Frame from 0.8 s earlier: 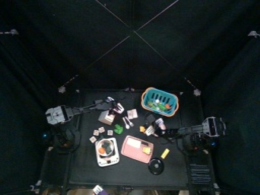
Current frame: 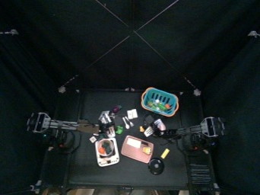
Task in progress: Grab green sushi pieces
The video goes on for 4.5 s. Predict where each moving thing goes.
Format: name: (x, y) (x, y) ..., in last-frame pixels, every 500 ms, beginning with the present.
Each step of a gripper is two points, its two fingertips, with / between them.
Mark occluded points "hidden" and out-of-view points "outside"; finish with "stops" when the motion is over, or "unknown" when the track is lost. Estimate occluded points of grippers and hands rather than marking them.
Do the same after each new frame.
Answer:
robot's left gripper: (116, 120)/(119, 129) (108, 128)/(109, 138) (108, 140)/(106, 149) (108, 144)/(105, 153) stops

